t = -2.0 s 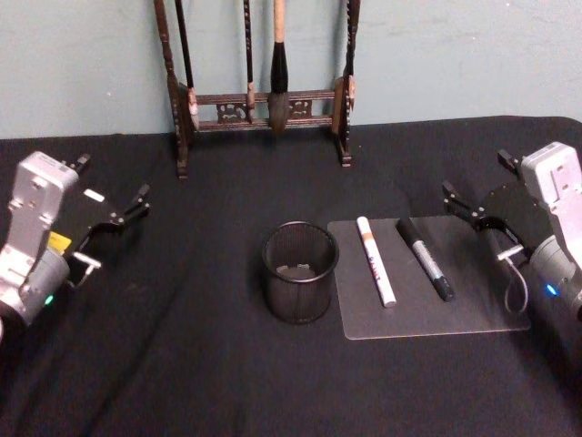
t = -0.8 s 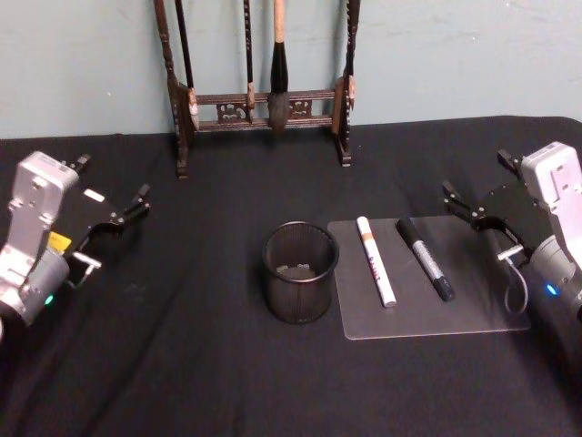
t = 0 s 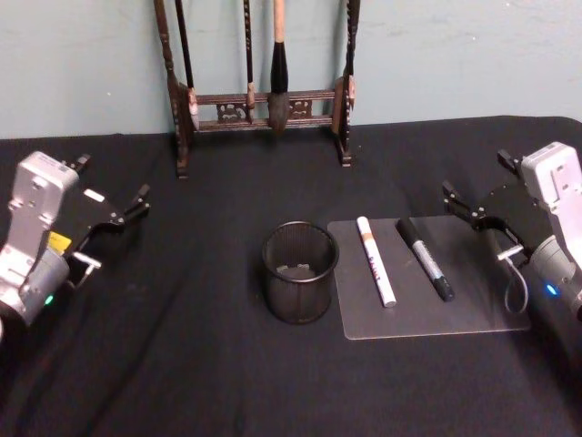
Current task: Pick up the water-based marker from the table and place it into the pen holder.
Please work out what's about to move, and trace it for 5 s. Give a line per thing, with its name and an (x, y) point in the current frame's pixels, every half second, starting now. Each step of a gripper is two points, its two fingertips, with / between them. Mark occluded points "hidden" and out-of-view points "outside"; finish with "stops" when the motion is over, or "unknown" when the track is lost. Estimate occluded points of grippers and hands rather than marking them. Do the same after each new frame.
robot's right gripper: (450, 190)/(502, 160) (441, 195)/(491, 165) (419, 209)/(464, 180) (401, 222)/(443, 195) (396, 239)/(437, 213) (396, 244)/(437, 219) (389, 249)/(430, 224) (389, 252)/(429, 227) (388, 251)/(428, 227) (389, 252)/(430, 228) (394, 248)/(423, 231)

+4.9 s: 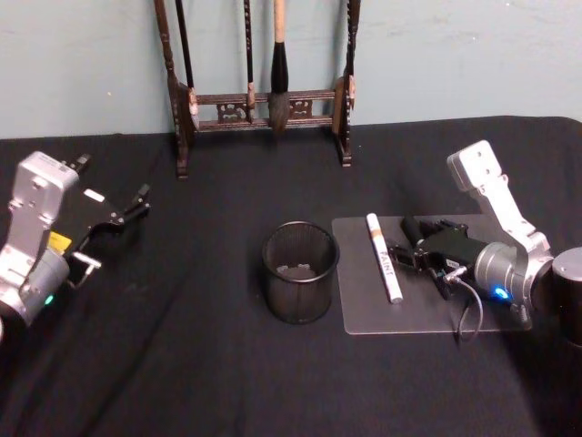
black marker: (427, 258) (428, 246) (429, 233) (429, 221) (380, 208) (331, 195) (293, 207) (286, 215) (280, 223) (283, 253) (286, 257)
robot's right gripper: (392, 249)/(425, 230) (403, 244)/(416, 236) (404, 243)/(415, 237) (408, 205)/(419, 199) (375, 160)/(386, 152) (307, 162)/(318, 153) (269, 188)/(278, 179) (256, 197)/(265, 188) (255, 207)/(264, 198) (250, 209)/(267, 192) (241, 218)/(275, 184)

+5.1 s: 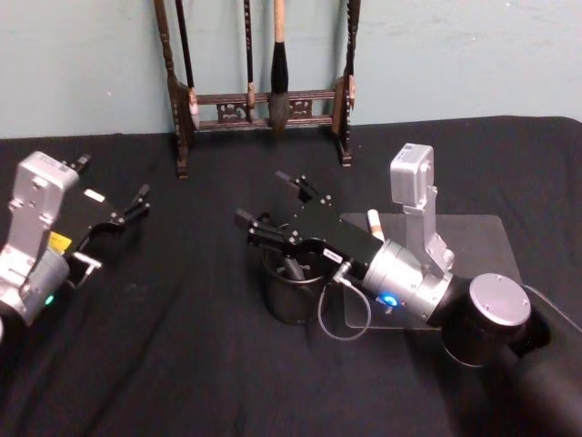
robot's right gripper: (240, 219)/(277, 183) (275, 190)/(315, 156) (353, 183)/(398, 157) (361, 221)/(405, 197) (358, 240)/(401, 217) (358, 244)/(401, 223) (358, 248)/(399, 227) (357, 250)/(399, 228) (361, 247)/(394, 230) (371, 242)/(385, 235) (375, 241)/(383, 237)

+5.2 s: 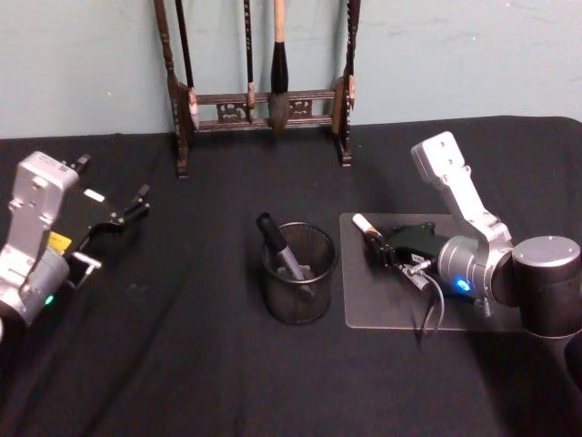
white paint marker: (390, 251) (379, 220) (367, 188) (323, 180) (292, 189) (282, 203) (280, 211) (285, 230) (290, 255) stops
robot's right gripper: (375, 241)/(383, 237) (372, 221)/(380, 217) (356, 173)/(364, 169) (306, 160)/(314, 154) (275, 175)/(283, 169) (266, 190)/(273, 185) (266, 198)/(274, 193) (265, 198)/(275, 192) (254, 204)/(282, 185) (262, 197)/(303, 171) (339, 164)/(385, 142)

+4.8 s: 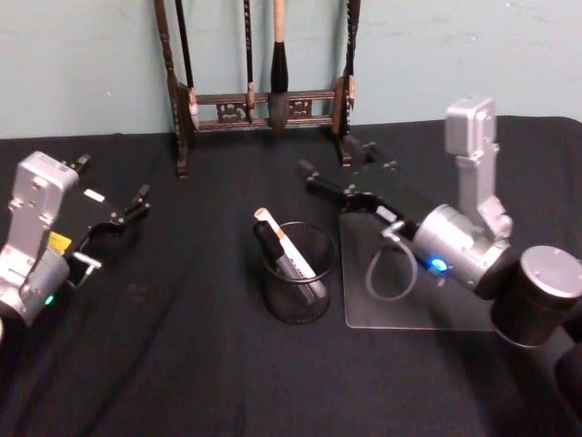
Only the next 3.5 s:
robot's right gripper: (301, 172)/(345, 147) (383, 169)/(433, 149) (393, 197)/(442, 177) stops

